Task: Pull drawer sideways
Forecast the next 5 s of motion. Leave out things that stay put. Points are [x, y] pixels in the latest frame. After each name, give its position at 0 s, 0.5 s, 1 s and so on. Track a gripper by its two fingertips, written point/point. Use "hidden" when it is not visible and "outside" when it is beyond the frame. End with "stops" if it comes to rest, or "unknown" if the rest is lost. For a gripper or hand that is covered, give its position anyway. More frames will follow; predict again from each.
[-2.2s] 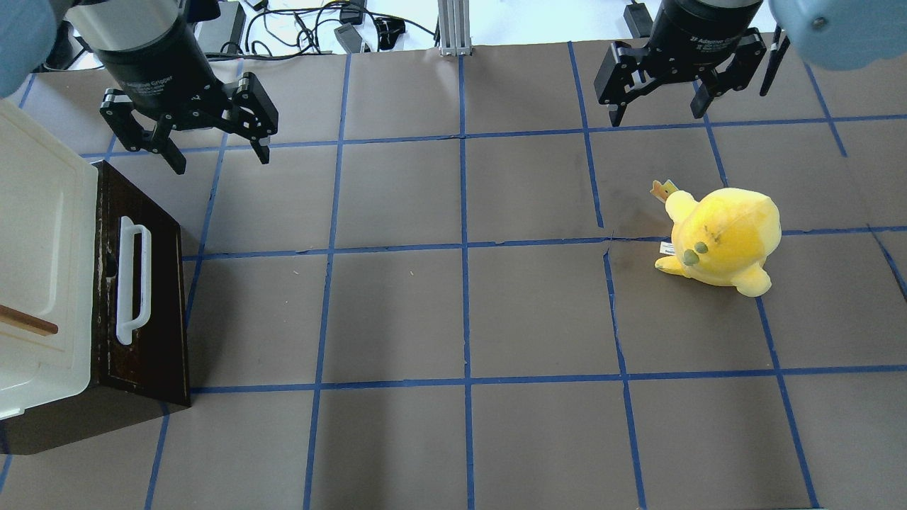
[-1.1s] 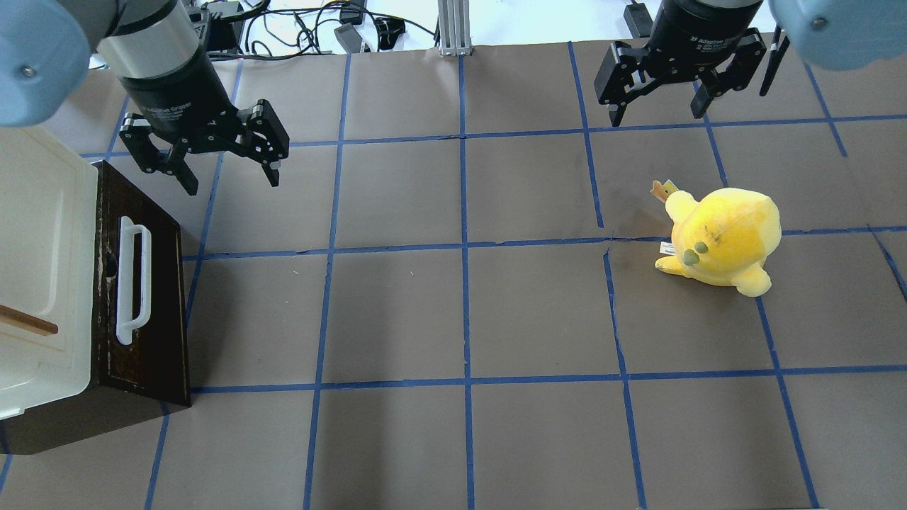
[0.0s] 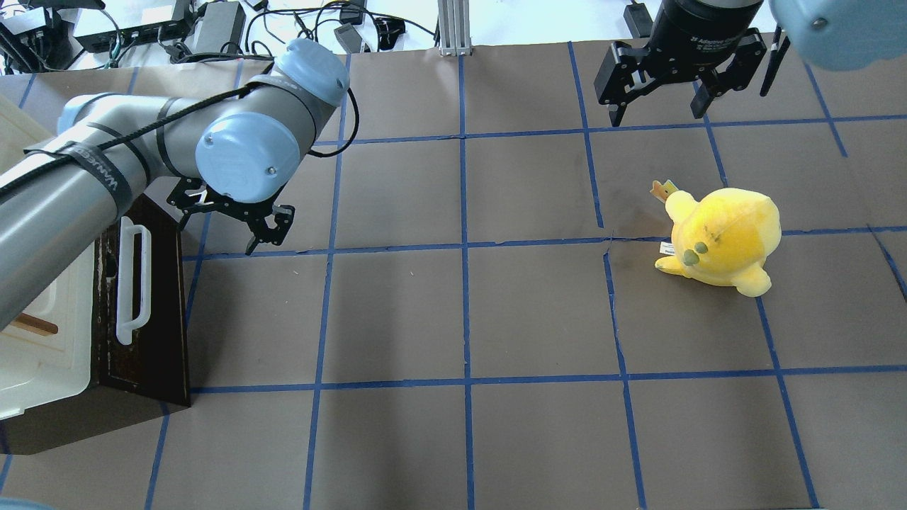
robot's left gripper: [165, 229]/[220, 259] [156, 230]/[200, 268] [142, 238]/[186, 275] [132, 249]/[175, 285] [131, 255]/[165, 284] [137, 267]/[150, 278] [136, 266]/[149, 277] [139, 262]/[152, 273] [142, 261]/[154, 272] [151, 257]/[163, 268] [159, 255]/[171, 266]

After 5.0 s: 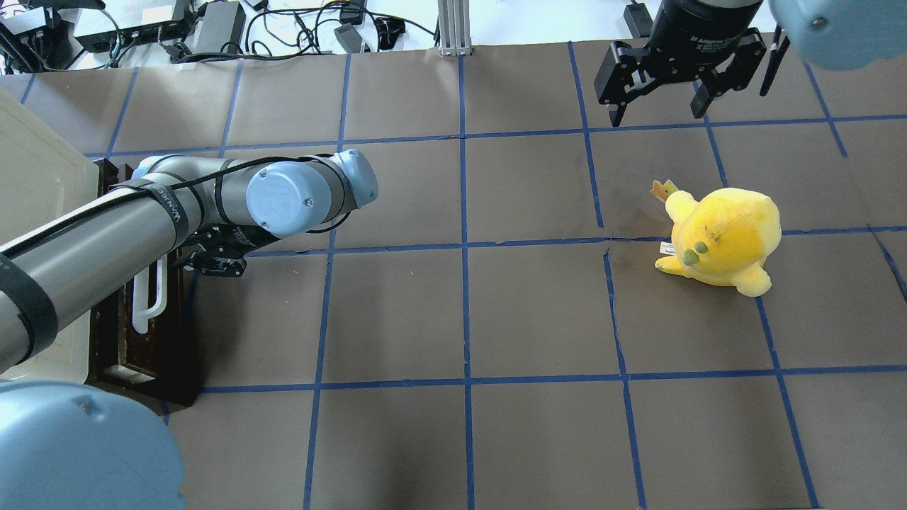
dark wooden drawer with white handle: [118, 275] [126, 273] [135, 272] [141, 272] [146, 272] [150, 273] stops
robot's left gripper: [160, 255]/[172, 266] [169, 252]/[180, 264] [178, 251]/[189, 263] [189, 250]/[199, 263] [197, 250]/[207, 262] [198, 248]/[210, 262] [195, 228]/[231, 267] [205, 219]/[253, 259] [204, 211]/[257, 248] [219, 207]/[283, 235] [244, 214]/[316, 227]

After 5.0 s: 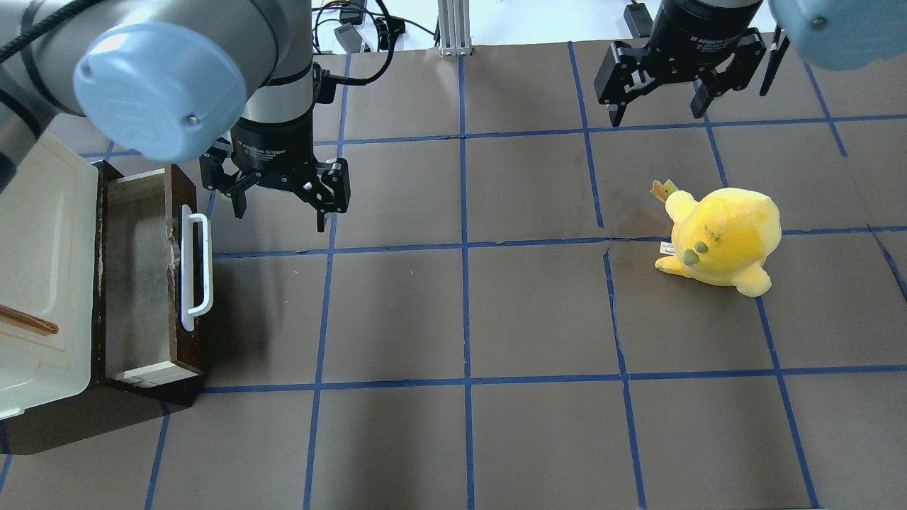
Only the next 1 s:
robot's left gripper: [245, 214]/[318, 227] [248, 211]/[323, 208] [239, 177]/[313, 170]

